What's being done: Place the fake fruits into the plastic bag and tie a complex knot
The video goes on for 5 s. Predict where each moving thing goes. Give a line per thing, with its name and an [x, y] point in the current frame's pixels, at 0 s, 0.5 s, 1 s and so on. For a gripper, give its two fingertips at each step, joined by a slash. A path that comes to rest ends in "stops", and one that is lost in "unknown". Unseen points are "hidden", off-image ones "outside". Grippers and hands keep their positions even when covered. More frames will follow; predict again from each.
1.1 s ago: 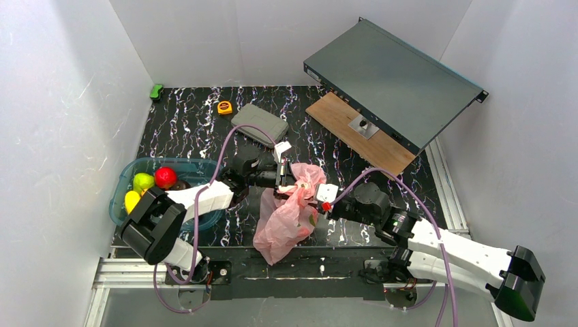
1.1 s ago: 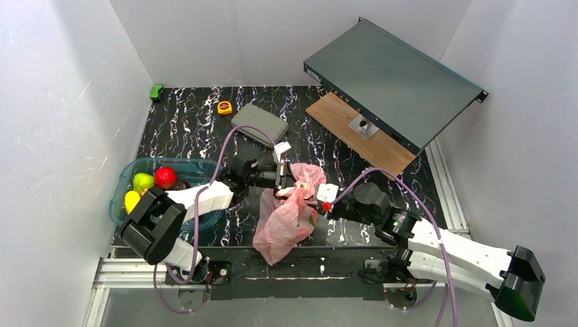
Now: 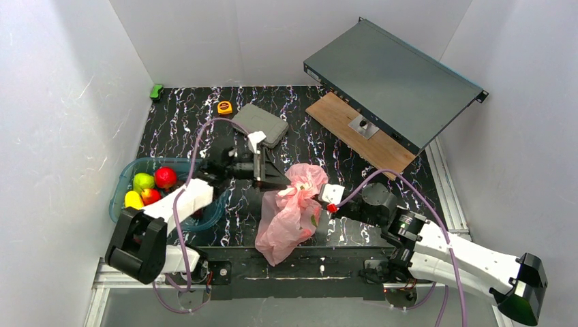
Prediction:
robot's left gripper: [286, 188]/[289, 185] [257, 171]/[261, 185] [276, 184]/[277, 203] [286, 193]/[286, 193] [261, 173]/[261, 173] [252, 179]/[252, 179] [260, 183]/[260, 183] [261, 182]/[261, 182] [260, 184]/[260, 184] [240, 175]/[240, 175] [228, 176]/[228, 176]
robot's right gripper: [311, 196]/[311, 196] [311, 199]/[311, 199] [311, 199]/[311, 199] [312, 201]/[312, 201] [328, 199]/[328, 199] [341, 197]/[341, 197] [331, 225]/[331, 206] [322, 224]/[323, 207] [318, 212]/[319, 206] [327, 194]/[327, 194] [340, 190]/[340, 190]

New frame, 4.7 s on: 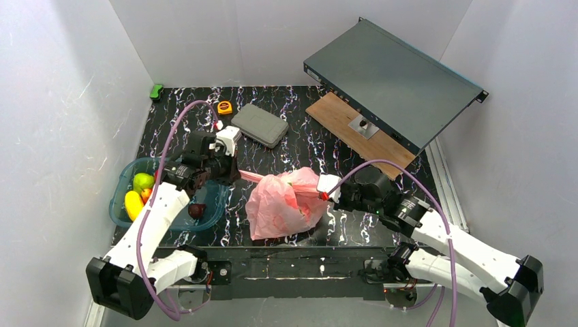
pink plastic bag: [284, 203] [284, 202] [286, 205] [287, 206] [287, 205] [287, 198] [288, 193] [288, 196] [284, 183] stops
robot's left gripper: [239, 175]/[239, 175] [228, 177]/[228, 177] [233, 185]/[233, 185] [245, 178]/[249, 183] [245, 175]/[247, 177] [242, 177]/[246, 182] [236, 172]/[236, 172] [229, 178]/[229, 178] [227, 154]/[227, 154] [234, 186]/[236, 188] [236, 167]/[251, 181]
robot's right gripper: [328, 193]/[328, 193] [340, 190]/[340, 190] [343, 192]/[343, 192] [341, 201]/[341, 200] [334, 195]/[336, 189] [336, 202]/[338, 195] [343, 190]/[343, 190] [345, 189]/[345, 189] [340, 166]/[340, 166] [336, 194]/[337, 188] [330, 194]/[338, 168]

